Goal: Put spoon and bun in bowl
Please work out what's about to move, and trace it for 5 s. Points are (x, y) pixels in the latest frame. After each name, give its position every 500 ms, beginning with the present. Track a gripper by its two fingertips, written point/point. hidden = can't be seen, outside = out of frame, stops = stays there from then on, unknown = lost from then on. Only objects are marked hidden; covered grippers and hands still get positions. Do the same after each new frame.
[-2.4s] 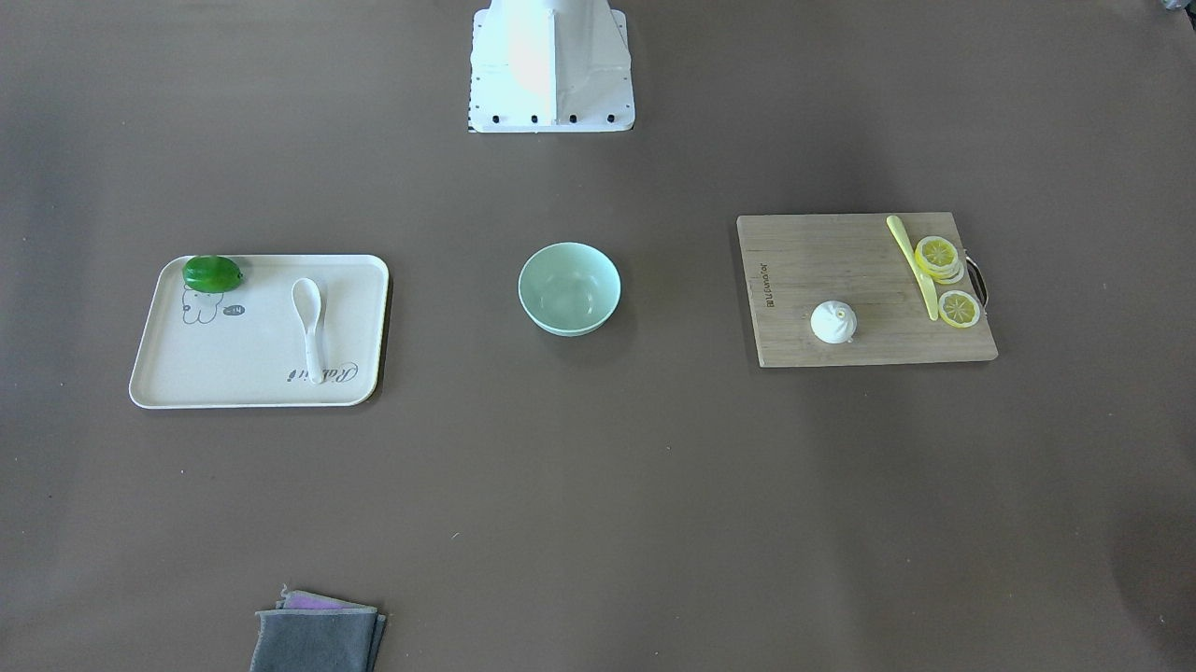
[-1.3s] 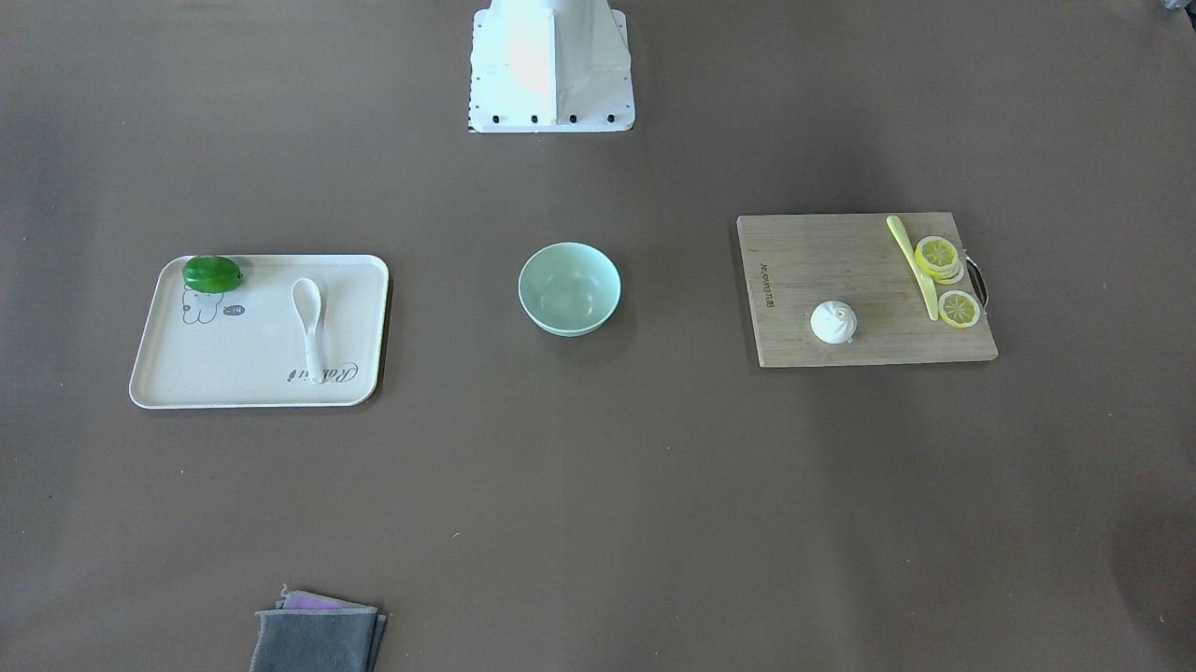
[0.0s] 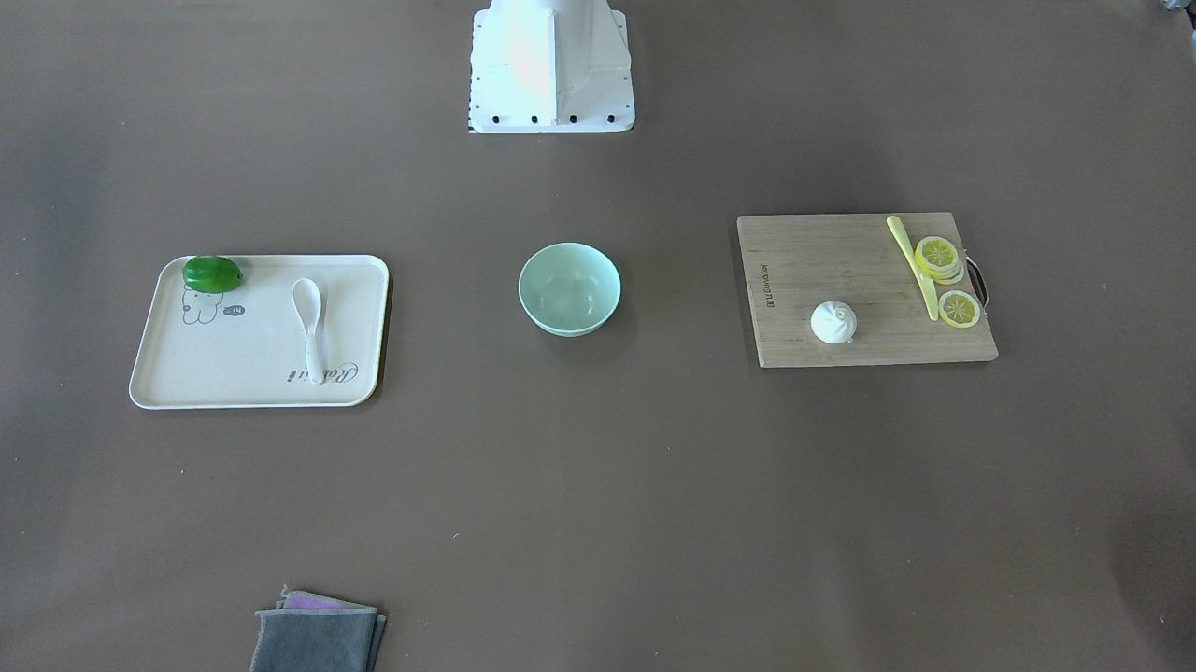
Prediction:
white spoon: (308, 327) (308, 327) (308, 327) (308, 327) (308, 327) (308, 327) (308, 327) (328, 330) (356, 334) (389, 331) (428, 319)
robot's left gripper: outside (1177, 315)/(1101, 292) (1083, 340)/(1011, 318) (1052, 349)/(980, 327) (1051, 350)/(979, 328) (1049, 350)/(977, 328) (1048, 350)/(976, 328) (1033, 355)/(960, 331) (933, 350)/(866, 327) (889, 337)/(825, 316) (866, 320)/(811, 300)
robot's right gripper: outside outside (156, 310)/(77, 335) (285, 317)/(215, 338) (331, 338)/(264, 355) (335, 339)/(277, 353) (318, 346)/(306, 349) (326, 348)/(314, 351) (363, 352)/(350, 354) (402, 350)/(389, 351) (433, 341)/(421, 342)

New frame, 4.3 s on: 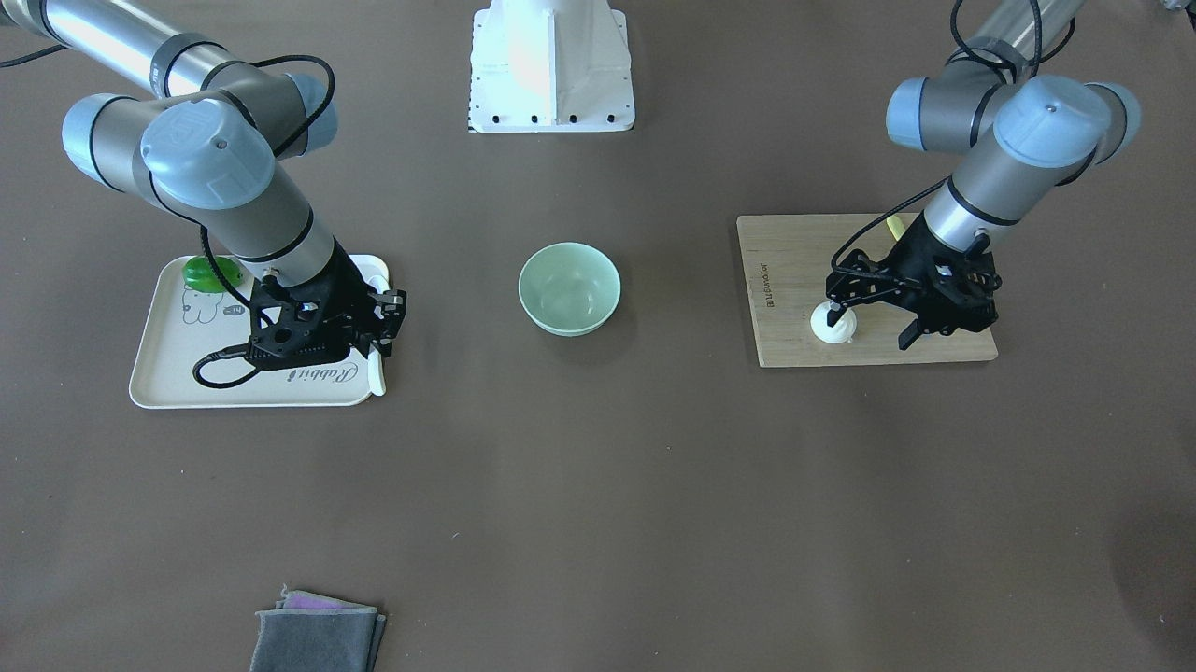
white spoon: (372, 336) (411, 324) (451, 310) (494, 293) (534, 291) (556, 301) (577, 310) stops
white bun: (833, 321) (833, 321) (835, 322) (837, 326) (824, 325) (816, 323) (807, 321) (752, 319) (687, 306) (621, 291) (555, 276)
robot's left gripper: (898, 344)/(833, 322) (880, 327)/(819, 306) (858, 318)/(810, 301) (851, 318)/(837, 313) (835, 315)/(826, 311) (825, 314)/(817, 311) (817, 311)/(810, 308) (770, 311)/(763, 309) (642, 265)/(636, 262) (579, 246)/(572, 243) (566, 265)/(559, 263)
robot's right gripper: (384, 352)/(372, 353) (417, 346)/(404, 347) (454, 332)/(441, 333) (500, 310)/(487, 311) (543, 301)/(531, 302) (577, 312)/(565, 313) (586, 309)/(571, 310) (596, 311)/(537, 315) (503, 328)/(427, 335) (362, 334)/(282, 350) (304, 332)/(223, 349)

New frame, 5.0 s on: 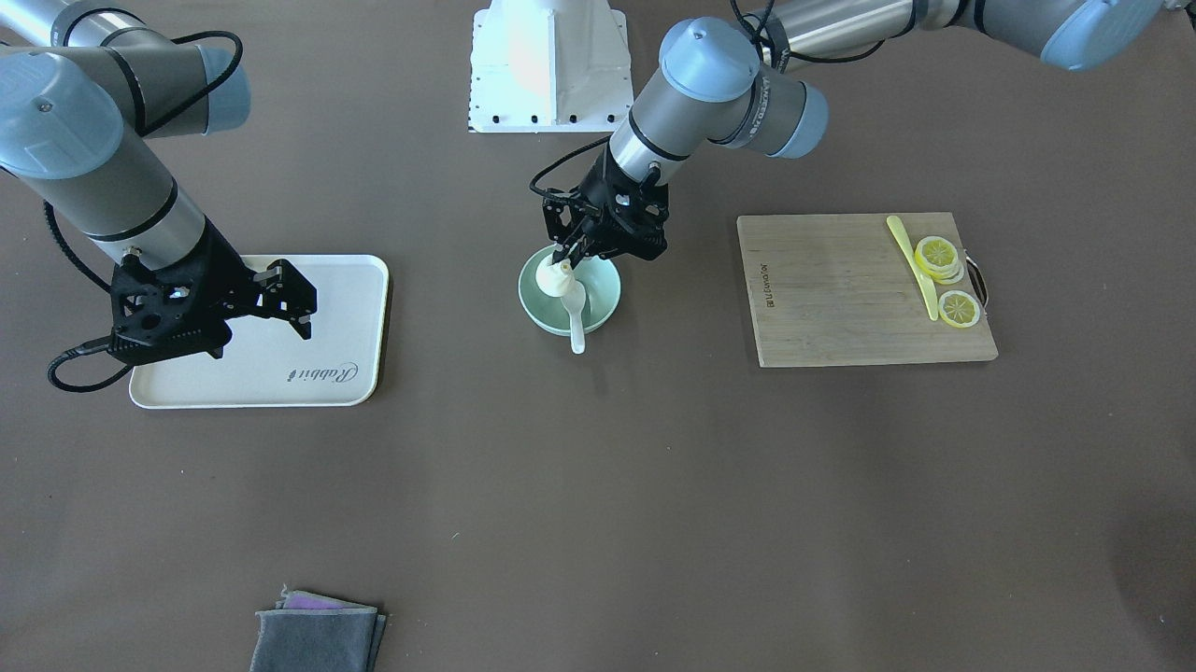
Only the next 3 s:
robot's left gripper: (566, 265)/(559, 263) (618, 298)/(565, 281) (745, 325)/(672, 305) (1019, 347)/(935, 324) outside outside outside
robot's right gripper: (304, 332)/(223, 349) (256, 335)/(172, 352) (124, 347)/(27, 367) outside outside outside outside

